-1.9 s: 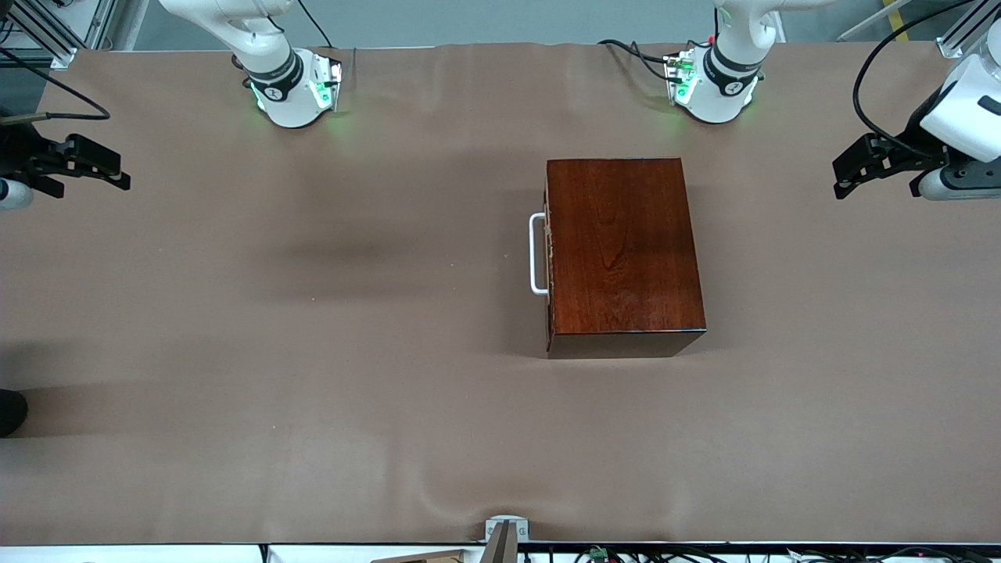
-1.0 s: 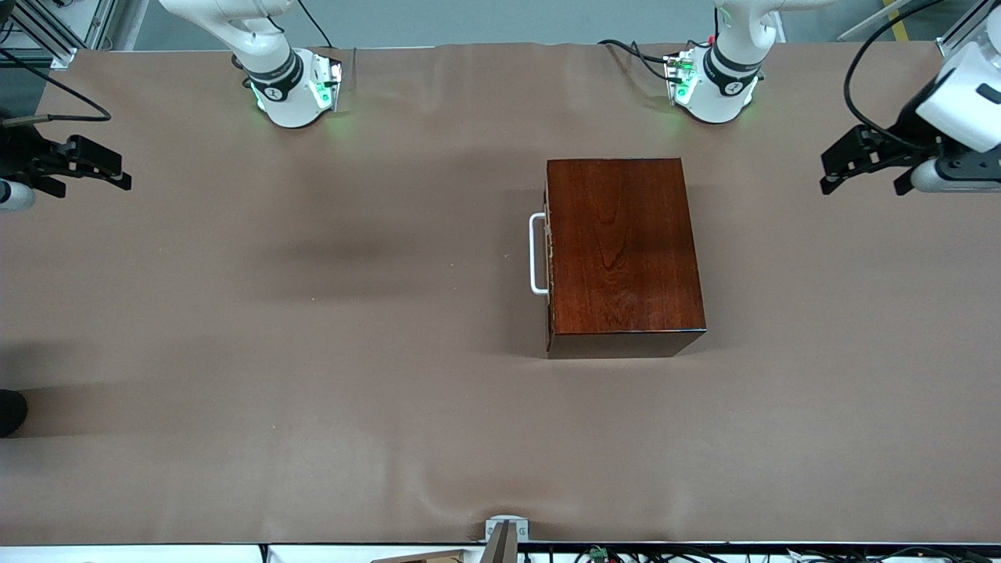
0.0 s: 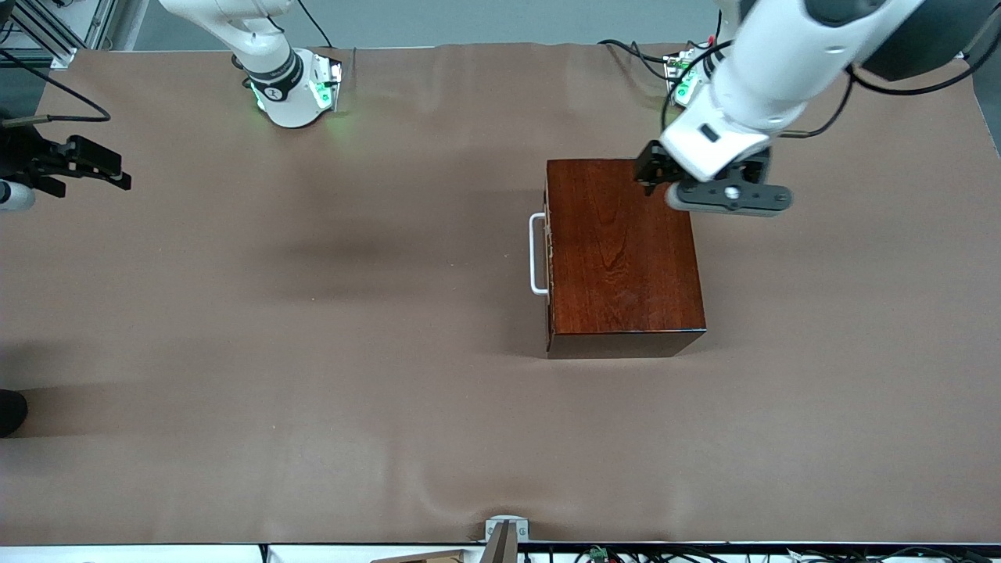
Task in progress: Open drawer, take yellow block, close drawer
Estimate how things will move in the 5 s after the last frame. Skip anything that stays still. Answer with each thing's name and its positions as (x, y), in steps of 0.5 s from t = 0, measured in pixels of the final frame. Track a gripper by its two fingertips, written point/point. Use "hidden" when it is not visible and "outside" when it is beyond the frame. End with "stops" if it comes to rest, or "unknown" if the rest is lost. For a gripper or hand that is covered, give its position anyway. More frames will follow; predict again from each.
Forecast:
robot's left gripper: (649, 191)/(711, 196) (585, 197)/(644, 202) (535, 211)/(591, 211) (491, 222)/(544, 218) (456, 224)/(506, 218) (450, 228)/(496, 221) (446, 232)/(491, 224) (460, 239)/(503, 230) (486, 241)/(526, 233) (503, 252)/(543, 242) (504, 257)/(542, 248)

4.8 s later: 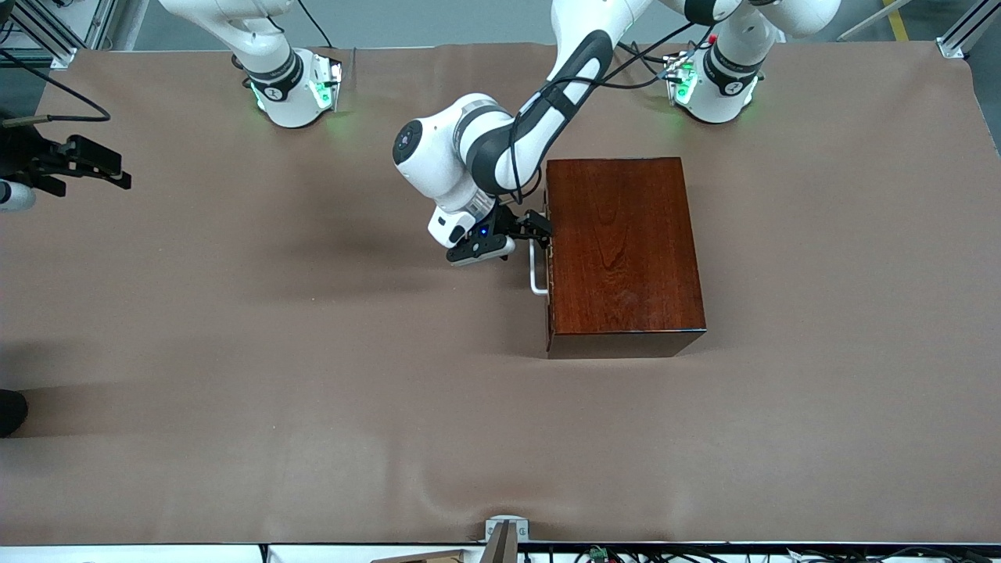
wooden drawer with white handle: (610, 255) (607, 255) (601, 255) (587, 256) (574, 257) (560, 257) (549, 258) stops
yellow block: hidden hidden hidden hidden (540, 236) (526, 238) (516, 238) stops
robot's left gripper: (507, 255)/(545, 246) (504, 259)/(541, 250) (487, 260)/(525, 249) (476, 261)/(515, 248) (459, 260)/(499, 247) (443, 257)/(484, 244) (432, 256)/(474, 242) (424, 258)/(467, 245) (432, 260)/(483, 249) (530, 249)/(589, 230) (640, 230)/(702, 212)
robot's right gripper: (67, 190)/(127, 183) (67, 190)/(127, 183) (67, 190)/(127, 183) (67, 190)/(127, 183) (66, 190)/(126, 183) (65, 190)/(125, 183) (62, 189)/(122, 183) (60, 190)/(120, 184) (51, 204)/(113, 198) (67, 221)/(128, 215) (116, 208)/(171, 214)

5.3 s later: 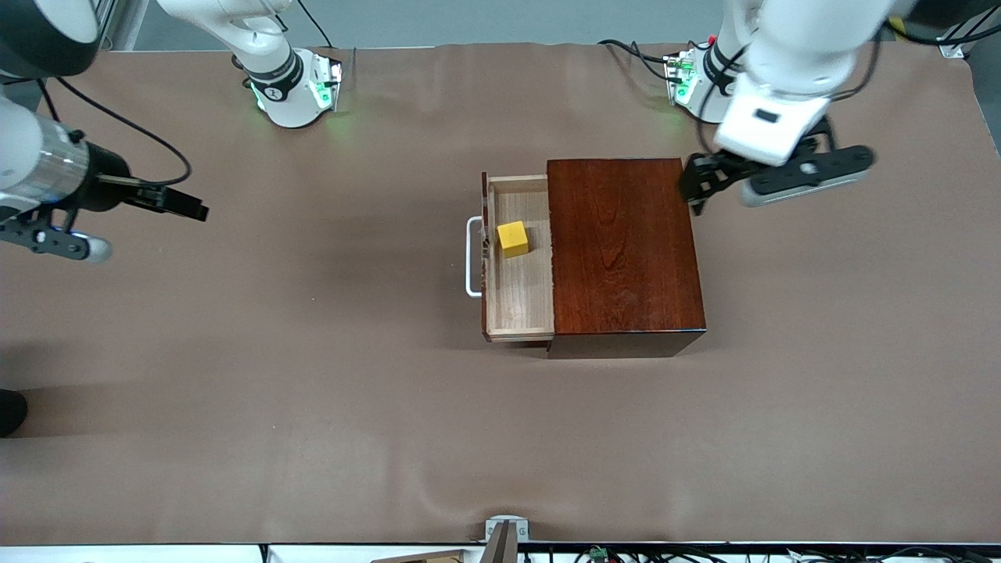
robot's left gripper: (695, 211)/(758, 196) (770, 198)/(838, 188) (831, 194)/(903, 188) (860, 187)/(932, 181) (868, 182)/(940, 175) (867, 182)/(939, 175) (863, 181)/(936, 175) (865, 180)/(938, 174) (863, 180)/(936, 174) (853, 179)/(925, 174) (840, 186)/(912, 181)
robot's right gripper: (151, 201)/(203, 214) (179, 195)/(230, 213) (247, 192)/(291, 222) (336, 192)/(372, 230) (418, 190)/(441, 234) (462, 199)/(477, 244) (489, 204)/(499, 247) (499, 218)/(506, 260) (509, 216)/(516, 257) (510, 230)/(515, 254) (504, 234)/(507, 260)

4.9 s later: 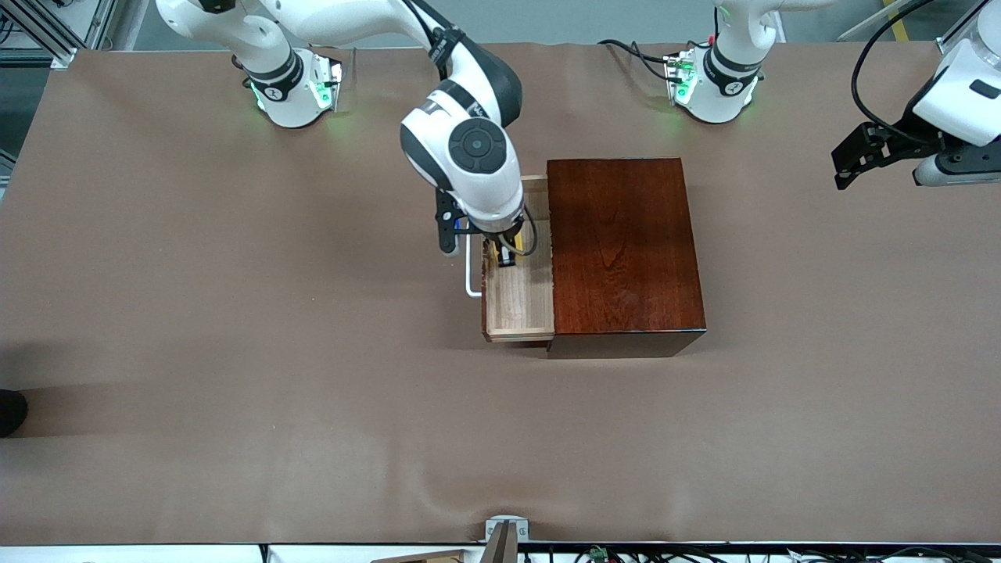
yellow block: (507, 244) (485, 254) (444, 268) (392, 286) (328, 306) (284, 305) (244, 299) (204, 294) (202, 292) (211, 291) (216, 289)
robot's left gripper: (841, 185)/(913, 180) (829, 187)/(901, 185) (809, 191)/(881, 191) (759, 209)/(827, 210) (653, 230)/(714, 225) (542, 250)/(595, 234) (465, 267)/(508, 242) (415, 275)/(450, 249) (417, 280)/(444, 251) (431, 283)/(455, 252) (441, 282)/(463, 249)
robot's right gripper: (506, 233)/(509, 258) (485, 239)/(488, 266) (437, 250)/(443, 278) (384, 275)/(395, 302) (318, 300)/(334, 323) (265, 305)/(286, 322) (217, 301)/(240, 312) (183, 293)/(207, 298) (191, 288)/(215, 290) (197, 290)/(220, 292) (203, 290)/(225, 292)

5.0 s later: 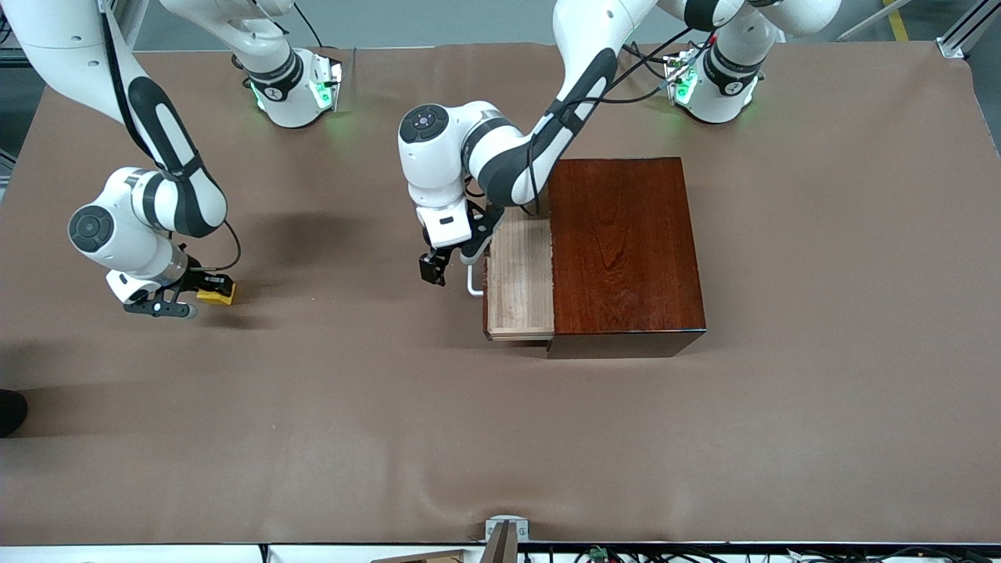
wooden drawer with white handle: (547, 258) (574, 256) (600, 255) (609, 255) stops
robot's left gripper: (441, 282)/(463, 249) (468, 286)/(487, 250) (500, 289)/(515, 250) (512, 289)/(526, 250) (507, 291)/(523, 252) (482, 286)/(509, 249) (540, 292)/(578, 254) (615, 305)/(662, 270) (676, 323)/(729, 293) (725, 334)/(784, 309) (781, 329)/(846, 310)
robot's right gripper: (203, 290)/(225, 292) (193, 289)/(232, 293) (180, 284)/(221, 288) (156, 281)/(198, 285) (119, 273)/(166, 277) (70, 243)/(125, 246) (39, 210)/(101, 209) (40, 176)/(103, 178) stops

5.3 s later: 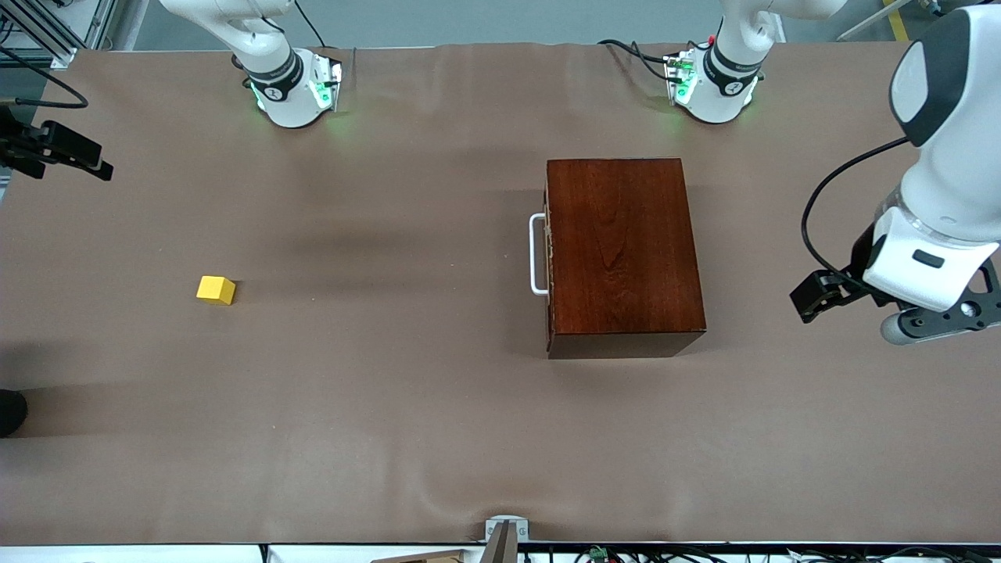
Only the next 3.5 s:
robot's left gripper: (805, 318)/(873, 302) (826, 310)/(897, 298) (829, 309)/(901, 297) (851, 295)/(927, 287) (859, 269)/(934, 263) (825, 218)/(897, 218) (819, 184)/(889, 183) (825, 175)/(896, 175)

